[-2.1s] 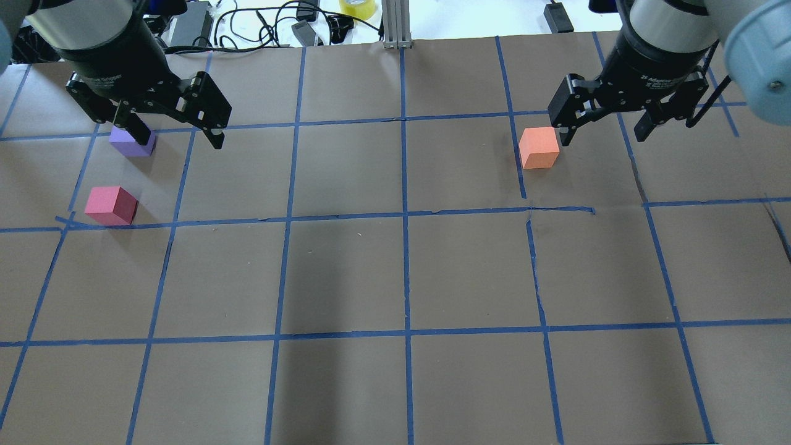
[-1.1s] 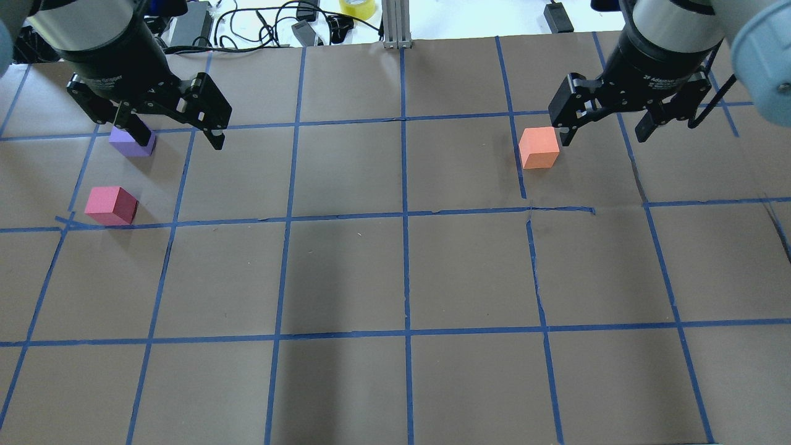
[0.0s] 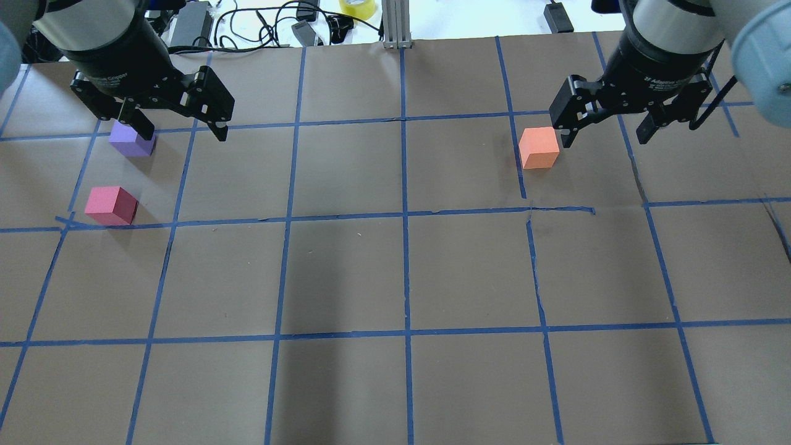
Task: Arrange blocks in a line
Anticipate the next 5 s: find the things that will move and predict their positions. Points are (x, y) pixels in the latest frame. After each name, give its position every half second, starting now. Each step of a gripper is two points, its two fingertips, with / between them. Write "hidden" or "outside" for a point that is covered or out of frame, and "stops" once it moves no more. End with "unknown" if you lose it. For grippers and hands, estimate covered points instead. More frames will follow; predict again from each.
orange block: (539, 148) (539, 148) (539, 148) (539, 148) (539, 148) (539, 148) (539, 148) (539, 148) (540, 148) (538, 146) (519, 132)
robot's right gripper: (567, 141)/(637, 138) (568, 141)/(637, 138) (566, 143)/(635, 140) (564, 148)/(629, 145) (545, 133)/(601, 130) (527, 122)/(574, 119) (532, 127)/(575, 124) (526, 127)/(568, 125) (519, 141)/(559, 140) (525, 145)/(550, 144) (502, 127)/(528, 126)

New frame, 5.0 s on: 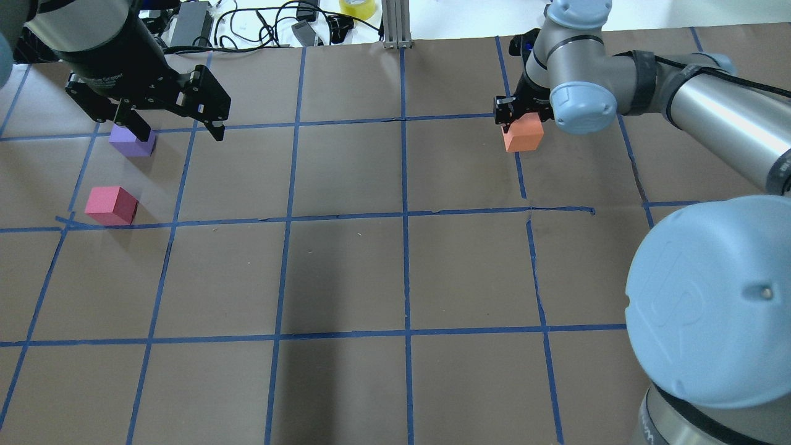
orange block: (523, 132) (457, 136) (403, 153) (386, 164) (380, 165) stops
robot's left gripper: (151, 137)/(219, 135) (151, 136)/(219, 135) (150, 137)/(218, 135) (150, 136)/(219, 135) (150, 137)/(219, 135) (150, 136)/(218, 135) (156, 138)/(222, 137) (181, 134)/(240, 133) (217, 140)/(266, 141) (235, 150)/(280, 150) (264, 131)/(308, 131)
robot's right gripper: (506, 128)/(531, 127) (439, 132)/(465, 131) (390, 149)/(415, 148) (375, 161)/(400, 159) (369, 163)/(394, 162) (358, 139)/(401, 139) (375, 125)/(423, 124) (446, 97)/(503, 93) (483, 132)/(542, 126) (520, 138)/(580, 130) (530, 140)/(591, 132)

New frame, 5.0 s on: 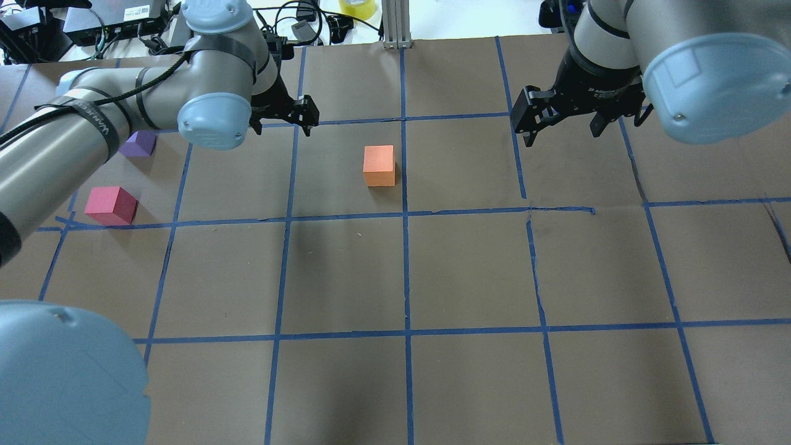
orange block: (379, 166) (379, 166) (379, 166) (379, 166) (379, 166) (379, 166) (374, 161) (337, 154) (252, 153) (168, 152) (132, 151)
robot's left gripper: (261, 131)/(305, 132) (325, 131)/(369, 131) (359, 135)/(401, 135) (360, 147)/(401, 151) (359, 160)/(399, 164) (360, 164)/(399, 167) (367, 163)/(390, 164) (335, 148)/(359, 148) (250, 143)/(275, 142) (163, 151)/(189, 151) (96, 154)/(121, 155)
robot's right gripper: (529, 141)/(591, 133) (534, 139)/(597, 132) (537, 138)/(600, 131) (539, 138)/(604, 130) (540, 137)/(606, 129) (541, 138)/(606, 130) (542, 141)/(608, 134) (544, 144)/(610, 139) stops

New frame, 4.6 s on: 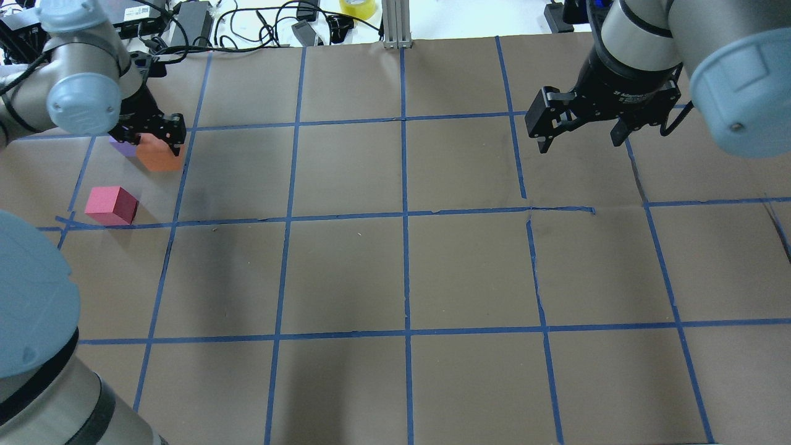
orange block: (158, 152) (129, 151) (102, 151) (105, 153) (108, 154) (111, 156) (111, 160) (115, 167) (120, 172) stops
robot's left gripper: (153, 152)/(178, 152) (93, 153)/(118, 154) (93, 151)/(117, 153) (101, 157)/(124, 159) (102, 157)/(124, 159) (104, 158)/(126, 158) (102, 162)/(125, 162) (108, 170)/(130, 170) (113, 173)/(135, 173) (115, 174)/(136, 174) (110, 178)/(141, 179)

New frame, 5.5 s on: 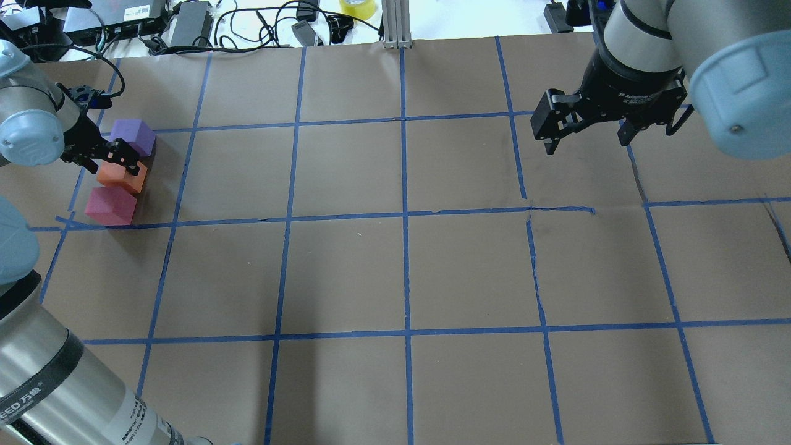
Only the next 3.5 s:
robot's left gripper: (98, 170)/(137, 172) (63, 149)/(107, 151) outside/(53, 128) outside/(44, 125) (93, 112)/(160, 105) (169, 120)/(237, 113) (180, 130)/(248, 122) (186, 132)/(253, 125)
robot's right gripper: (551, 147)/(618, 140) (552, 148)/(620, 140) (552, 147)/(620, 140) (554, 148)/(622, 140) (566, 154)/(636, 144) (563, 163)/(632, 154) (556, 162)/(625, 154) (540, 160)/(607, 155)

